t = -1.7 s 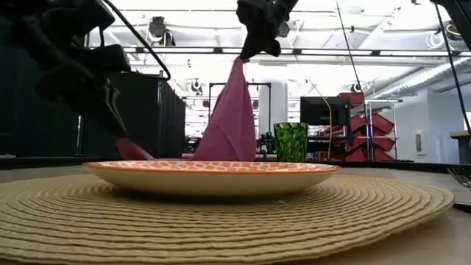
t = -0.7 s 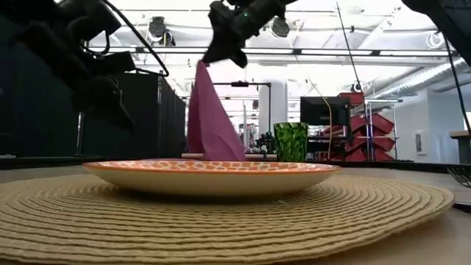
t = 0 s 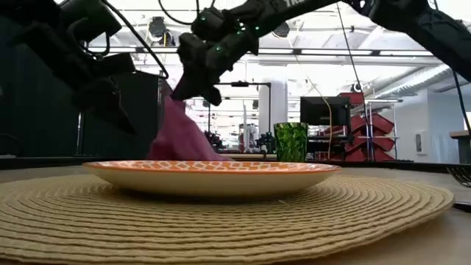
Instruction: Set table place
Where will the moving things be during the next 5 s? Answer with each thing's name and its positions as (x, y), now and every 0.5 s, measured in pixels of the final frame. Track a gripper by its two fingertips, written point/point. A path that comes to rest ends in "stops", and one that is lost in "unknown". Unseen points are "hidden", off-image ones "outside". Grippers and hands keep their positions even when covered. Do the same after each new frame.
pink cloth napkin: (181, 140) (181, 136) (175, 139) (166, 145) (165, 148) stops
left gripper: (134, 135)/(137, 134) (131, 136)/(134, 134) (129, 136)/(132, 135) (129, 136)/(132, 135) (127, 138)/(130, 136) (124, 140)/(127, 137) (121, 112)/(124, 106) (120, 66)/(121, 54) (117, 64)/(118, 53) stops
right gripper: (171, 97)/(174, 100) (176, 83)/(180, 86) (166, 91)/(170, 94) (151, 110)/(157, 114) (172, 100)/(183, 113) (183, 123)/(195, 134) (180, 144)/(193, 151) (177, 145)/(190, 154) (185, 158)/(198, 162) (192, 164)/(202, 165) (197, 164)/(204, 165)

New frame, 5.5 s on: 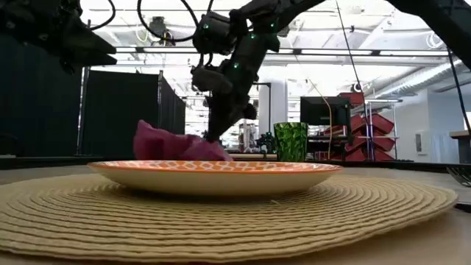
pink cloth napkin: (175, 147) (175, 147) (175, 147) (175, 147) (175, 147) (175, 147) (175, 147) (170, 150) (159, 150) (153, 147) (152, 149)
left gripper: (116, 63)/(116, 51) (116, 63)/(116, 51) (120, 77)/(122, 67) (125, 104)/(131, 97) (128, 122)/(135, 112) (132, 139)/(139, 127) (135, 143)/(140, 133) (121, 147)/(123, 142) (102, 147)/(106, 143) (100, 140)/(108, 134) (88, 137)/(101, 128)
right gripper: (208, 141)/(213, 143) (222, 152)/(226, 152) (218, 112)/(225, 117) (233, 34)/(239, 46) (248, 37)/(254, 48) (263, 41)/(269, 50) (267, 37)/(273, 47) (271, 34)/(277, 44) (265, 39)/(272, 49) (252, 49)/(258, 60) (242, 65)/(248, 75)

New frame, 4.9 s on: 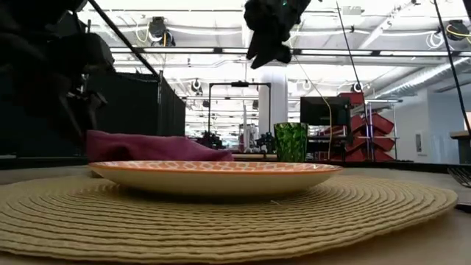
left gripper: (84, 146)/(98, 137) (107, 99)/(114, 94) (127, 55)/(131, 47) (129, 35)/(130, 24) stops
right gripper: (247, 58)/(252, 68) (223, 94)/(229, 103) (192, 115)/(196, 119) (190, 148)/(195, 150) (204, 152)/(208, 153) (207, 143)/(212, 144) (224, 154)/(229, 155) (237, 162)/(243, 163) (234, 156)/(240, 157) (227, 154)/(235, 155) (224, 156)/(237, 158)

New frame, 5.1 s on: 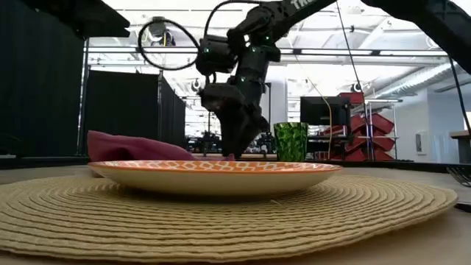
pink cloth napkin: (144, 150) (144, 150) (146, 151) (159, 156) (163, 157) (165, 157) (165, 157) (165, 157) (168, 158) stops
left gripper: (129, 36)/(130, 24) (129, 36)/(130, 24) (129, 36)/(130, 24) (128, 37)/(130, 25) (127, 42)/(129, 31) (126, 49)/(128, 38) (113, 108)/(119, 99) (105, 126)/(113, 118) (92, 162)/(106, 154) (95, 177)/(108, 168) (97, 177)/(110, 168)
right gripper: (224, 157)/(238, 158) (224, 161)/(239, 161) (225, 162)/(233, 162) (235, 160)/(240, 160) (239, 152)/(244, 153) (241, 143)/(247, 145) (242, 138)/(250, 142) (254, 106)/(263, 119) (246, 99)/(256, 115) (241, 121)/(251, 139) (237, 137)/(248, 154)

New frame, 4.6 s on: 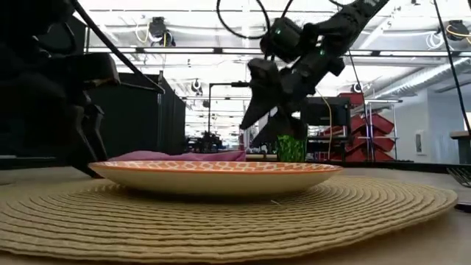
pink cloth napkin: (169, 158) (169, 158) (169, 158) (169, 158) (171, 158) (170, 157) (163, 152) (160, 143) (163, 136) (162, 142) (162, 158)
left gripper: (97, 177)/(110, 168) (97, 177)/(110, 168) (97, 177)/(110, 168) (101, 177)/(114, 166) (104, 173)/(111, 166) (108, 165)/(112, 162) (107, 151)/(110, 148) (105, 128)/(108, 125) (114, 103)/(118, 100) (114, 98)/(119, 94) (119, 122)/(124, 117)
right gripper: (241, 129)/(250, 146) (235, 139)/(247, 156) (235, 145)/(247, 160) (231, 162)/(247, 167) (233, 163)/(242, 166) (229, 159)/(234, 162) (223, 143)/(228, 145) (226, 126)/(230, 128) (229, 121)/(233, 124) (229, 122)/(235, 126) (238, 129)/(244, 135)

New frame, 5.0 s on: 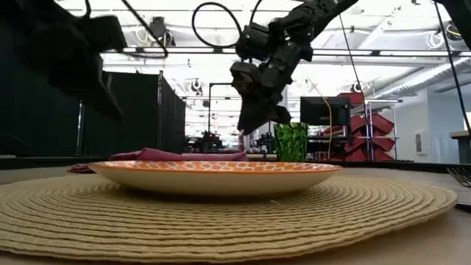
left gripper: (119, 122)/(124, 117) (113, 148)/(120, 142) (102, 164)/(111, 159) (92, 169)/(102, 165) (101, 134)/(109, 131) (124, 110)/(130, 106) (139, 136)/(145, 131) (155, 158)/(161, 152) (161, 165)/(170, 161) (165, 169)/(175, 166) (169, 169)/(178, 166)
right gripper: (238, 129)/(244, 135) (247, 145)/(254, 148) (247, 131)/(253, 137) (244, 115)/(250, 123) (247, 115)/(252, 124) (238, 108)/(244, 117) (239, 110)/(244, 117) (255, 122)/(260, 129) stops

